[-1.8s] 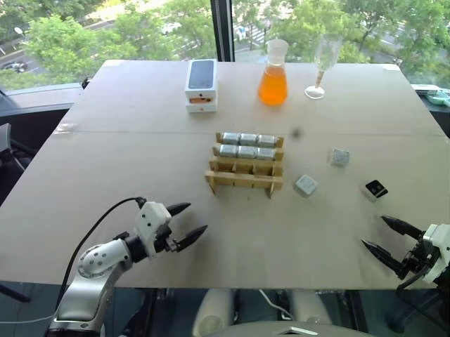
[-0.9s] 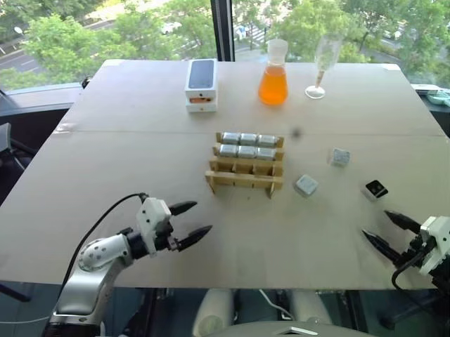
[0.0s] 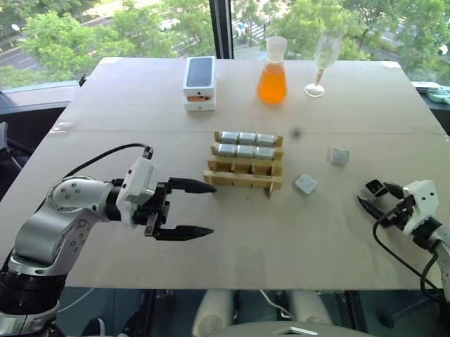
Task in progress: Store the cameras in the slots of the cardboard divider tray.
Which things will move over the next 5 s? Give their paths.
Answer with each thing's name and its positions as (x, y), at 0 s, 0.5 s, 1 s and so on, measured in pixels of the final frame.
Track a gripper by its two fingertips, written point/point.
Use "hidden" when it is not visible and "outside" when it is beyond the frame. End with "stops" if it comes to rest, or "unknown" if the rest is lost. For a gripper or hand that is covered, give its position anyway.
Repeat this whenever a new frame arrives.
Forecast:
small cube camera with black face: (375, 190) (363, 185) (295, 180) (254, 177) (249, 169) (236, 157) (226, 156) (218, 151) (217, 153) (222, 157) (224, 162)
left gripper: (217, 190)/(214, 230) (221, 172)/(226, 207) (242, 168)/(247, 195) (254, 168)/(257, 186) (250, 163)/(253, 173) (237, 149)/(240, 163) (225, 146)/(229, 161) (218, 142)/(221, 156) (217, 145)/(220, 158) (221, 149)/(226, 163) (224, 150)/(226, 171)
right gripper: (356, 196)/(382, 183) (354, 192)/(370, 181) (292, 188)/(295, 174) (255, 185)/(250, 169) (262, 194)/(265, 170) (283, 222)/(297, 188) (298, 240)/(313, 210) (302, 241)/(319, 211) (304, 238)/(322, 210) (305, 236)/(323, 208) (303, 231)/(322, 203)

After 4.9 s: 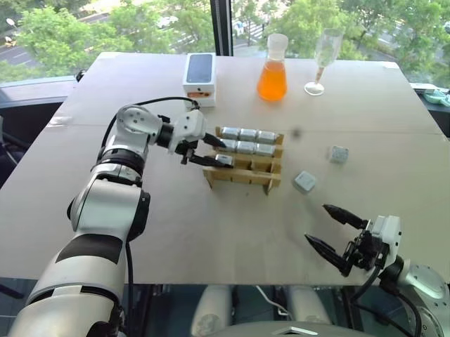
small grey cube camera: (304, 182) (304, 182) (304, 182) (305, 180) (294, 178) (265, 182) (251, 192) (251, 196) (246, 179) (242, 166) (241, 164)
left gripper: (226, 147)/(229, 166) (215, 162)/(214, 189) (204, 177)/(199, 211) (202, 178)/(200, 212) (218, 170)/(222, 200) (242, 172)/(244, 199) (253, 180)/(252, 196) (252, 186)/(250, 195) (247, 169)/(246, 179) (243, 156)/(243, 167) (242, 154)/(241, 165)
right gripper: (304, 234)/(323, 205) (299, 218)/(317, 193) (293, 201)/(312, 180) (293, 190)/(311, 174) (289, 188)/(299, 172) (265, 191)/(264, 173) (255, 198)/(247, 181) (254, 203)/(247, 178) (268, 203)/(273, 169) (284, 210)/(299, 175) (296, 223)/(313, 191)

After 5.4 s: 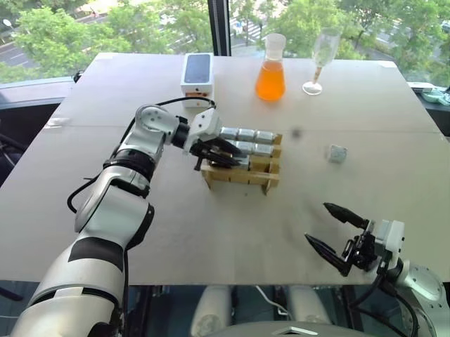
small grey cube camera: (337, 154) (336, 153) (333, 152) (336, 153) (330, 155) (303, 164) (266, 160) (266, 165) (269, 158) (260, 160) (258, 164)
left gripper: (242, 152)/(240, 164) (239, 154)/(237, 171) (229, 152)/(228, 184) (231, 149)/(237, 181) (236, 142)/(245, 173) (261, 130)/(267, 157) (271, 146)/(272, 170) (269, 153)/(269, 164) (272, 146)/(272, 159) (264, 149)/(264, 162) (261, 154)/(262, 166)
right gripper: (304, 234)/(323, 204) (309, 214)/(331, 190) (320, 172)/(352, 164) (324, 161)/(348, 157) (323, 159)/(338, 153) (300, 172)/(307, 155) (267, 169)/(266, 151) (268, 179)/(269, 158) (280, 198)/(297, 165) (296, 231)/(317, 203) (299, 226)/(319, 197)

